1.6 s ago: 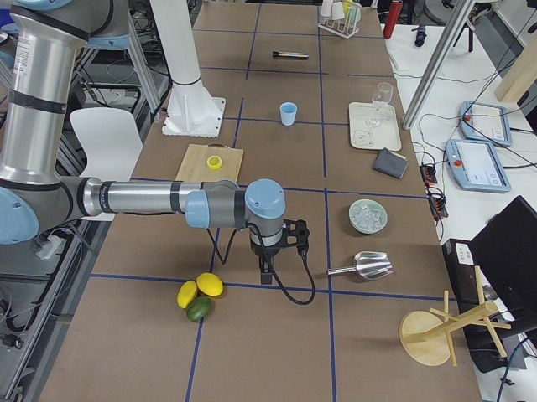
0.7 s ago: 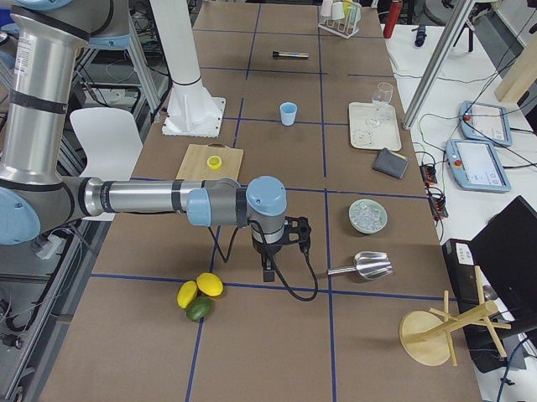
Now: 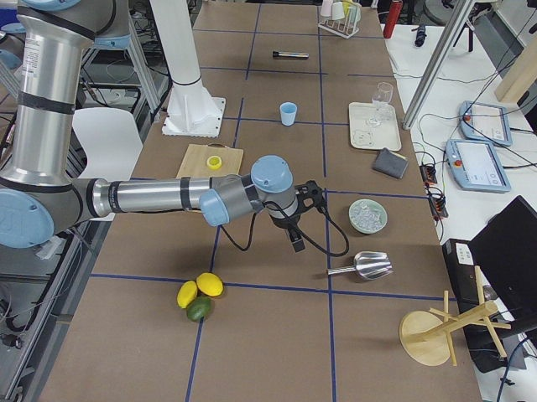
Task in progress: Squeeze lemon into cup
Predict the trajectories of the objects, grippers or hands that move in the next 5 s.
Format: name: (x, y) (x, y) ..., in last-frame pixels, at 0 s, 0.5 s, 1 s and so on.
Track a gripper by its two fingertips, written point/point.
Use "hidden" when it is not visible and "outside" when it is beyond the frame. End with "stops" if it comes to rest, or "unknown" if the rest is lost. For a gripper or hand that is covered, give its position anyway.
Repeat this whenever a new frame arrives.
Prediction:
robot's right gripper: (285, 225)/(294, 251) (291, 217)/(303, 241) (291, 184)/(300, 207) (281, 154)/(292, 171) (251, 139)/(258, 155) (226, 138)/(232, 152) (220, 145)/(226, 159) (218, 148)/(224, 161) (216, 154)/(222, 166) (213, 155)/(218, 167) (212, 156)/(218, 169)

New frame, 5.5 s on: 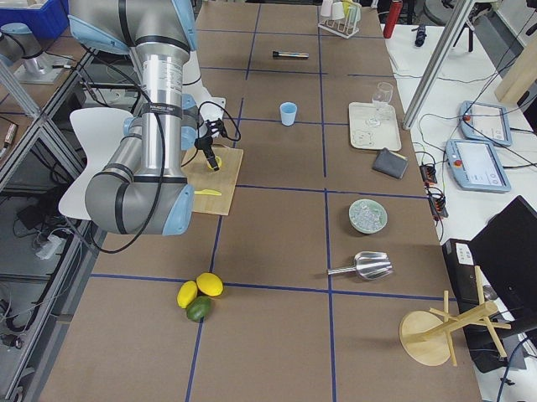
yellow lemon slice: (215, 162) (216, 162) (217, 162) (224, 152) (231, 143) (241, 132) (258, 117) (275, 103) (287, 95) stops
robot's right gripper: (212, 159)/(217, 170) (214, 159)/(218, 170) (216, 159)/(219, 168) (217, 152)/(221, 161) (226, 151)/(228, 155) (238, 130)/(238, 133) (254, 105)/(254, 108) (276, 94)/(277, 97) (287, 95)/(288, 98) (289, 98)/(290, 101) (289, 99)/(290, 103)

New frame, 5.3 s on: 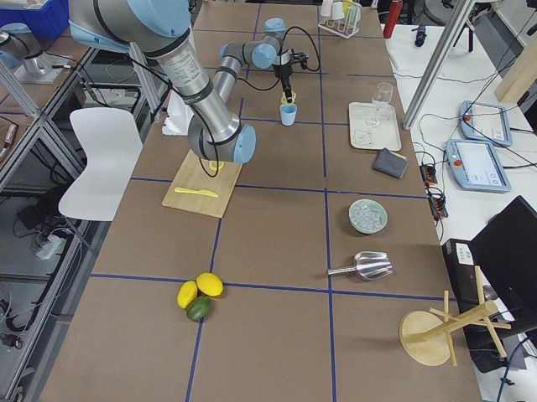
robot's left gripper: outside/(292, 2) outside/(292, 1) outside/(293, 1) outside/(298, 0) outside outside outside (309, 19)/(304, 24) (304, 35)/(300, 41) (302, 50)/(300, 57) (304, 53)/(301, 60)
robot's right gripper: (288, 97)/(290, 104) (286, 92)/(290, 103) (293, 103)/(302, 115) (302, 145)/(315, 158) (292, 207)/(304, 227) (278, 231)/(289, 255) (277, 233)/(288, 259) (275, 236)/(285, 262) (273, 238)/(282, 263) stops

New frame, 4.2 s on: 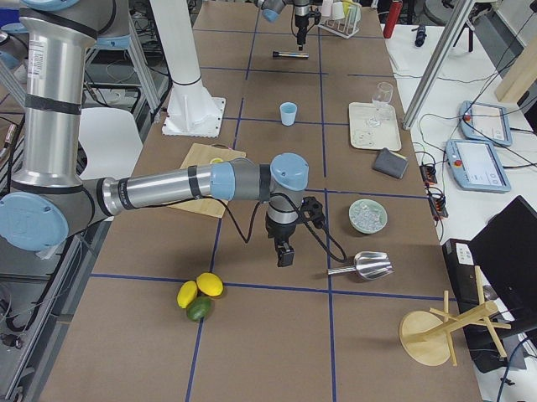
steel muddler with black tip: (290, 55) (290, 55) (290, 55) (290, 55) (291, 55) (292, 55) (302, 51) (315, 46) (320, 48) (308, 63) (302, 73)
robot's left gripper: (302, 44)/(299, 51) (303, 52)/(301, 59) (303, 54)/(302, 60) (302, 56)/(301, 61) (302, 57)/(300, 62) (303, 59)/(302, 61) (311, 54)/(309, 56) (330, 40)/(327, 42) (337, 41)/(334, 43) (318, 57)/(314, 58) (309, 54)/(303, 55)
robot's right gripper: (272, 239)/(281, 264) (272, 238)/(281, 264) (272, 239)/(281, 265) (272, 239)/(282, 265) (273, 238)/(283, 265) (274, 239)/(283, 265) (274, 239)/(283, 265) (269, 251)/(275, 279) (259, 257)/(261, 288) stops

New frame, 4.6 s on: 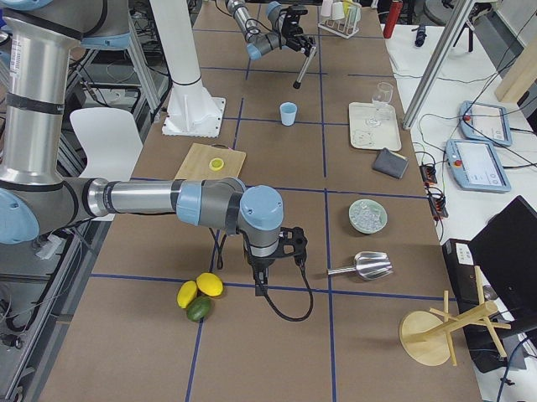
steel muddler with black tip: (305, 68) (301, 76) (297, 83) (295, 88) (295, 87) (296, 85) (301, 83) (309, 79) (312, 72) (310, 62) (304, 54)
robot's left gripper: (314, 57)/(309, 57) (307, 58)/(301, 59) (302, 72)/(297, 73) (301, 79)/(296, 81) (300, 87)/(295, 89) (299, 84)/(294, 85) (306, 66)/(301, 67) (317, 67)/(312, 68) (325, 66)/(322, 68) (325, 61)/(322, 63) (318, 56)/(316, 59)

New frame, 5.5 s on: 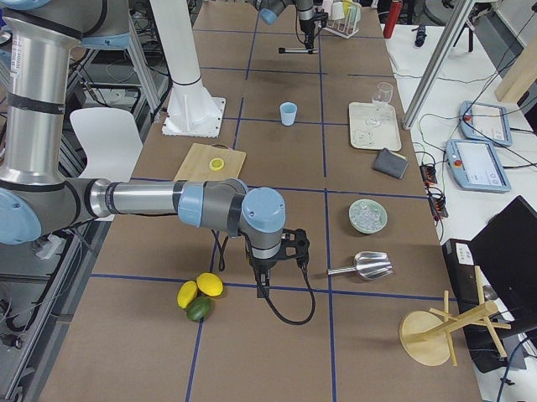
robot's left gripper: (311, 53)/(310, 56) (308, 56)/(308, 59) (305, 55)/(305, 58) (303, 55)/(303, 58) (301, 58)/(300, 61) (301, 56)/(301, 64) (308, 45)/(306, 56) (322, 9)/(318, 21) outside outside outside
robot's right gripper: (261, 260)/(262, 291) (263, 266)/(265, 297) (264, 273)/(267, 305) stops

